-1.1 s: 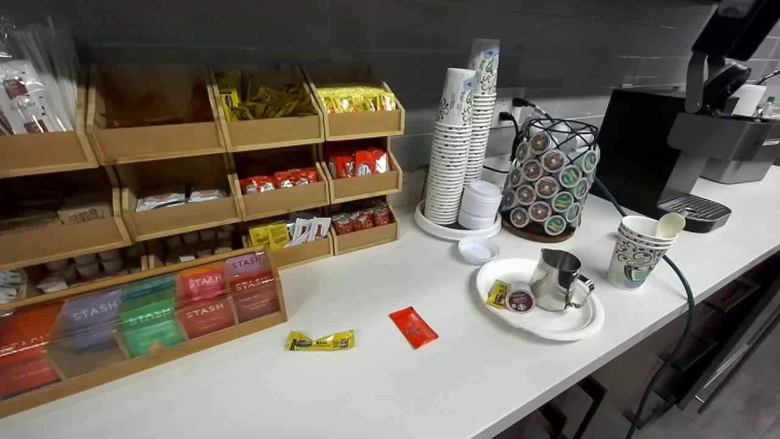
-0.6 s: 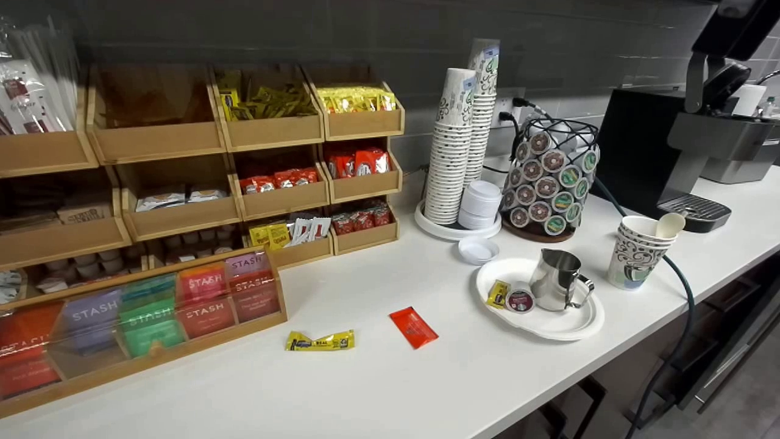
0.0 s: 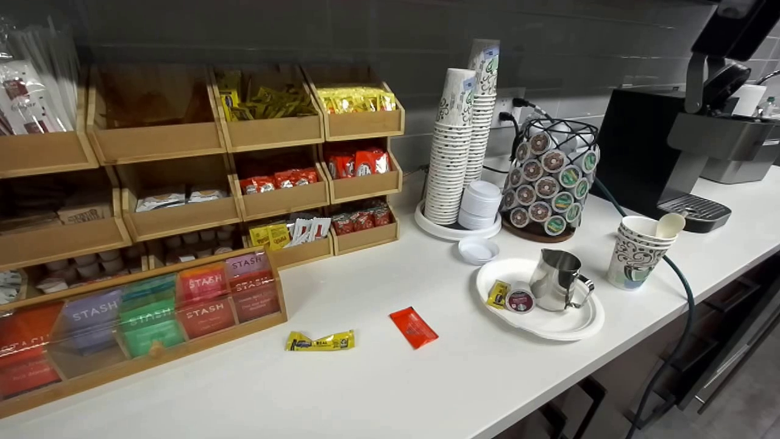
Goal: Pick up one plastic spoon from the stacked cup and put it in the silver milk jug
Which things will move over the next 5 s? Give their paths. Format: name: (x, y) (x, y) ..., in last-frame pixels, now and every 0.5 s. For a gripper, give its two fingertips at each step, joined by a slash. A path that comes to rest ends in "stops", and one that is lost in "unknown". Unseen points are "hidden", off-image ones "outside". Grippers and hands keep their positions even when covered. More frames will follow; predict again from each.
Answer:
gripper: (730, 59)/(708, 57) (730, 59)/(708, 57) (730, 59)/(708, 56) (727, 63)/(711, 48) (743, 100)/(712, 91) (745, 103)/(716, 97) outside/(766, 159) (779, 175)/(753, 190) (724, 194)/(727, 208) (685, 208)/(699, 221) (670, 210)/(677, 221)

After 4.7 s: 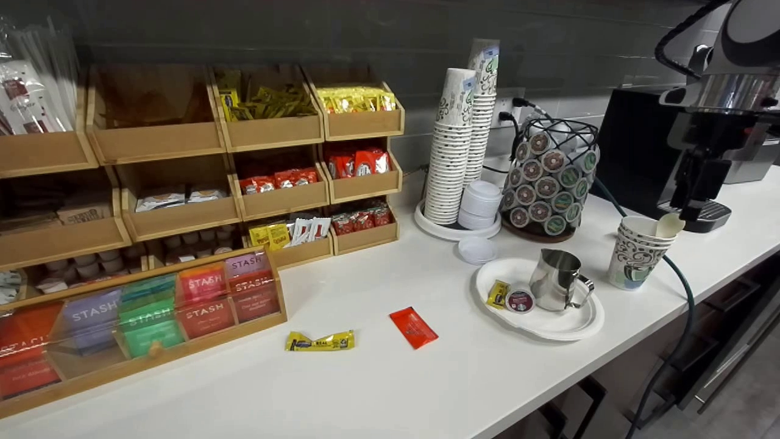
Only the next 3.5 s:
cream plastic spoon: (651, 248) (651, 248) (648, 249) (676, 201) (675, 180) (607, 225) (588, 246) (569, 267)
gripper: (678, 208)/(688, 221) (669, 215)/(674, 223) (669, 220)/(670, 221) (696, 165)/(697, 166) (700, 146)/(702, 148) (621, 203)/(621, 205) (594, 233)/(595, 235) (605, 243)/(615, 261)

